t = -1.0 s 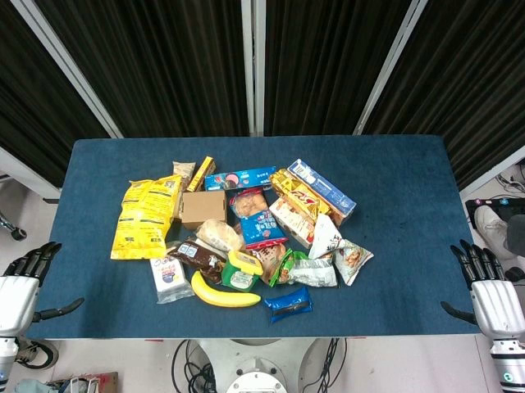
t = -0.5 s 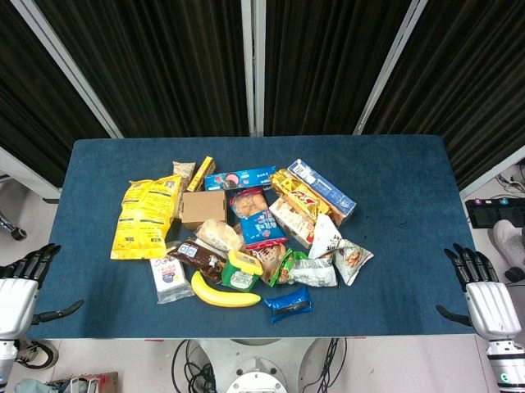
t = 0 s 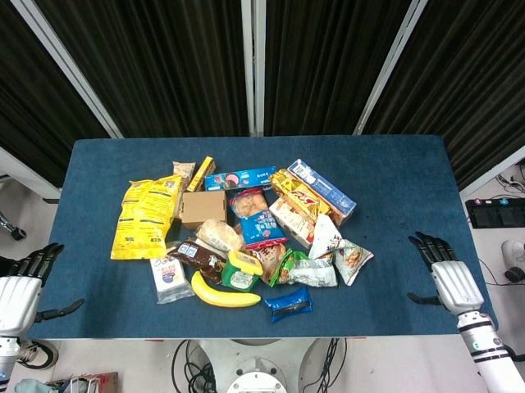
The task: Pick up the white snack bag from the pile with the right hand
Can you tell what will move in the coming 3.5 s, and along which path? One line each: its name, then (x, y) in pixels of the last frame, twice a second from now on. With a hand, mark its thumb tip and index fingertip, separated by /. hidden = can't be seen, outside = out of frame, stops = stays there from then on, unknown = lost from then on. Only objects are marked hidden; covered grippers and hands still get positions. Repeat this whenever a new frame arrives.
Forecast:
white snack bag: (340, 249) (340, 249) (336, 249) (335, 249) (339, 248) (341, 239) (293, 227) (269, 220)
right robot hand: (408, 295)/(409, 237) (363, 282)/(355, 227) (344, 276)/(342, 230) (342, 273)/(339, 237) (347, 271)/(345, 243) (350, 264)/(350, 236) (309, 253)/(302, 224) (288, 245)/(279, 216)

